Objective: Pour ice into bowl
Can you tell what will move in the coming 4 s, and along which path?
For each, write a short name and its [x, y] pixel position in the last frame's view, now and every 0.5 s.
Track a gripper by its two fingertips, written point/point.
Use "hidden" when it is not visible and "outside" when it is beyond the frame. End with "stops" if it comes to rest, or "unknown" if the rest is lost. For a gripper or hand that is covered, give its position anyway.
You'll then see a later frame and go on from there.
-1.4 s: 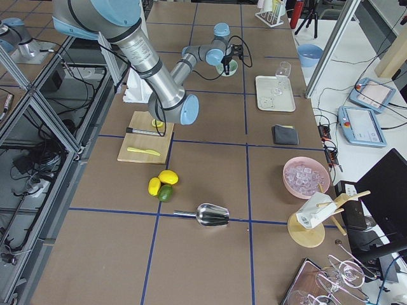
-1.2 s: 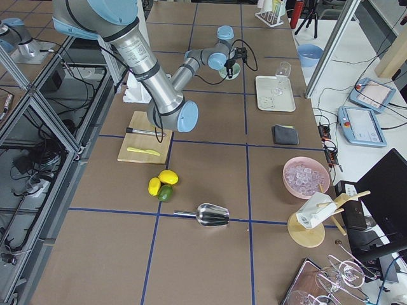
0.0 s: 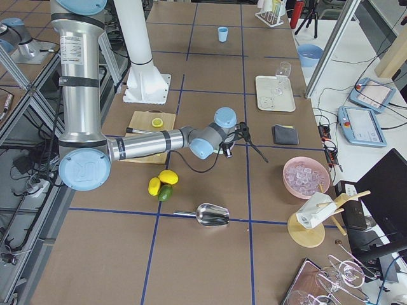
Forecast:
pale green bowl: [223, 146] hidden hidden hidden hidden [218, 152] stops
robot's right gripper: [226, 151]/[226, 151] [222, 166]/[222, 167] [224, 162]/[227, 170] [235, 170]/[240, 188] [240, 199]/[245, 220] [230, 202]/[230, 225] [227, 199]/[226, 222] stops

